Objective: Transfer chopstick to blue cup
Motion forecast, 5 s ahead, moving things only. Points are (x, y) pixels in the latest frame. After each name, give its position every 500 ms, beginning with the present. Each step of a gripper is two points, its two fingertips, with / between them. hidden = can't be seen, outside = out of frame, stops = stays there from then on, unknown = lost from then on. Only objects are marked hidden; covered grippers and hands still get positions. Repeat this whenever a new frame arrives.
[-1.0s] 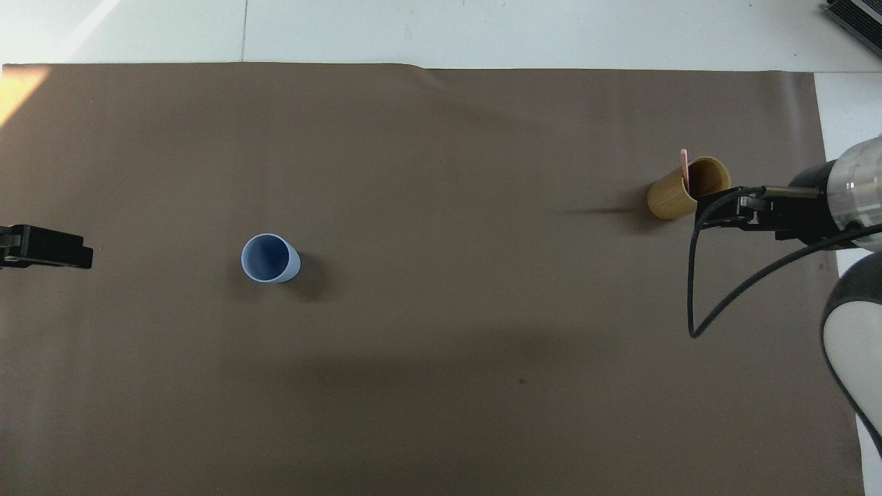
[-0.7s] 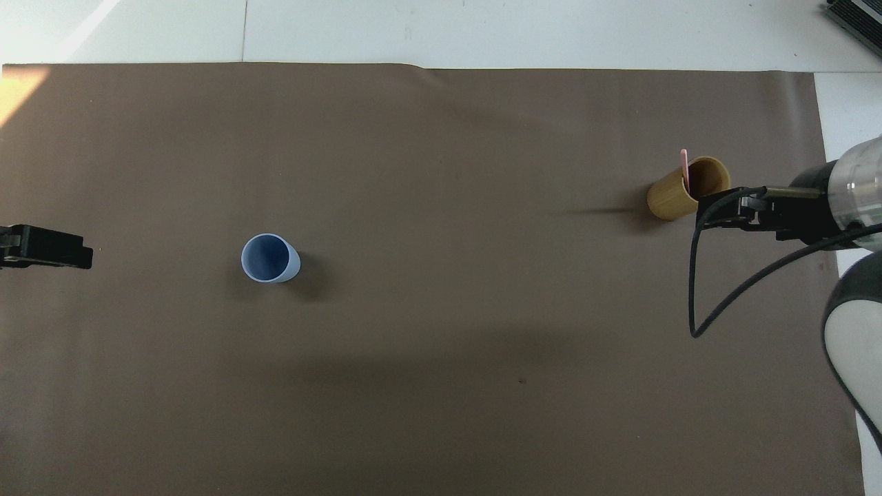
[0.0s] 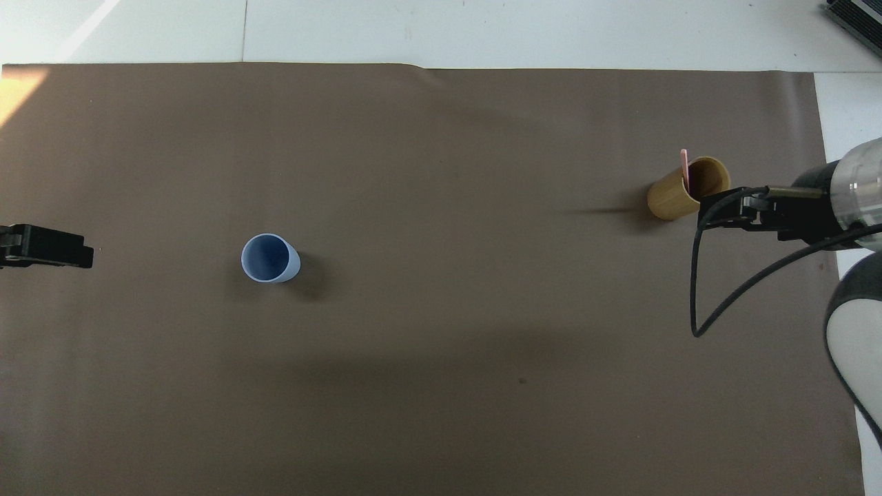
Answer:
blue cup: (270, 258) (270, 258) (270, 258) (270, 258) (272, 250) (269, 237) (345, 249) (425, 258) (454, 260) (461, 266) (459, 266)
robot's left gripper: (86, 257)/(3, 259) (145, 241)/(73, 247) (231, 243)/(174, 255) (270, 253)/(219, 266) (262, 256)/(251, 258) (247, 243)/(244, 243) (324, 254)/(321, 254) (416, 263)/(413, 263) (434, 261)/(431, 262) (442, 267)/(437, 267) (450, 248)/(402, 256)
robot's right gripper: (779, 231)/(704, 221) (779, 231)/(704, 221) (779, 231)/(704, 221) (780, 232)/(706, 221) (780, 232)/(706, 221) (780, 231)/(706, 221) (789, 219)/(713, 209) (784, 178)/(712, 179) (729, 165)/(688, 169) (705, 160)/(676, 164) (688, 151)/(681, 152)

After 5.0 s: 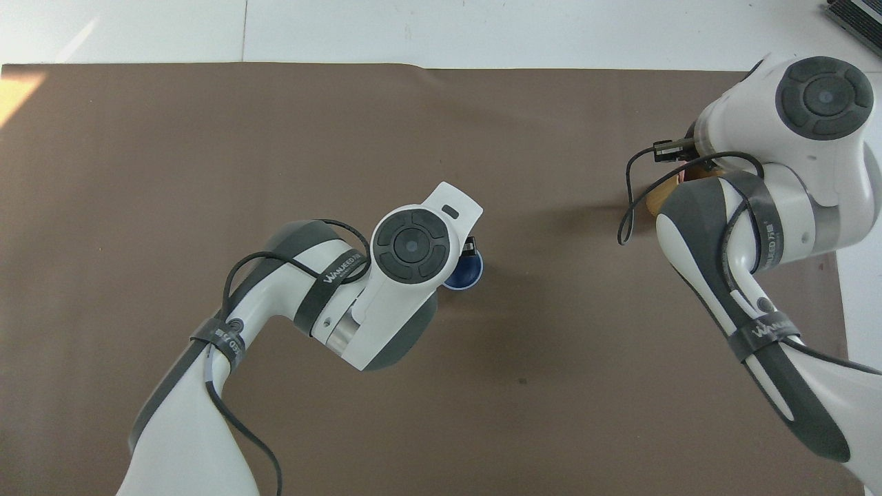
pink chopstick: (684, 174) (696, 174) (730, 179) (614, 156) (488, 195) (464, 234) (459, 250) (453, 244) stops
tan bamboo holder: (688, 189) (673, 208) (683, 216) (684, 216) hidden (684, 216) (684, 216) (684, 216) hidden (684, 216) (684, 216)
robot's left gripper: (452, 250)/(407, 258) (357, 220)/(296, 230) (229, 232)/(159, 236) (107, 248)/(33, 247) (72, 238)/outside (75, 259)/outside (75, 267)/outside stops
robot's right gripper: (688, 152)/(680, 153) (704, 150)/(698, 151) (755, 145)/(748, 146) (634, 127)/(627, 127) (471, 189)/(464, 190) (466, 217)/(460, 218) (466, 232)/(459, 233) (483, 228)/(449, 235) (590, 210)/(526, 202) (759, 220)/(685, 205) (781, 238)/(705, 221)

